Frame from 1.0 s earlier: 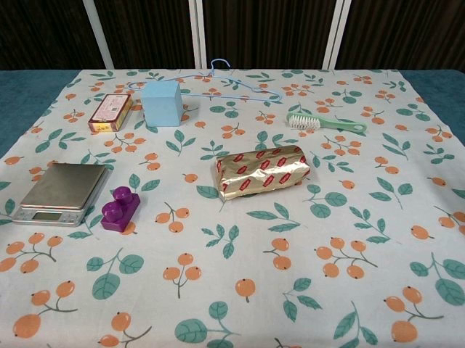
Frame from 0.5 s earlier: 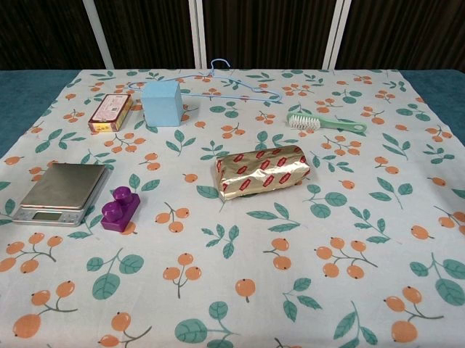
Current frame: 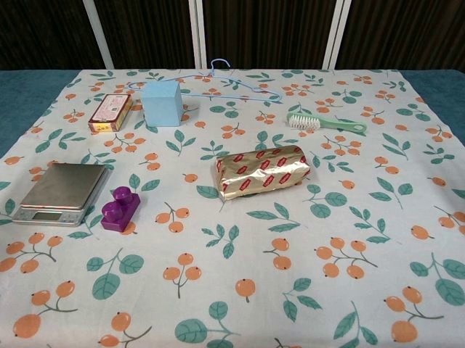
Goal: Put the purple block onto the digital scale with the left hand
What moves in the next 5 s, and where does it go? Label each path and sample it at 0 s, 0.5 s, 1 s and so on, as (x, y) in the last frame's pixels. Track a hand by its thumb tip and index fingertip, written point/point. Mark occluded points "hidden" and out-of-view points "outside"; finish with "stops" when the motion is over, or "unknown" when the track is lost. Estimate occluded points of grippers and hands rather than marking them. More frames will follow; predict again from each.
purple block: (121, 210) (121, 210) (121, 210) (121, 210) (121, 210) (120, 210) (110, 193) (80, 169) (45, 168) (51, 179) (52, 181)
left robot hand: outside (0, 149)/(25, 80) (52, 195)/(95, 135) (85, 221)/(131, 169) (100, 228)/(137, 185) (107, 230)/(137, 194) (99, 212)/(125, 179) (71, 187)/(95, 154) (37, 187)/(61, 154) (34, 195)/(68, 152) (22, 162)/(63, 92)

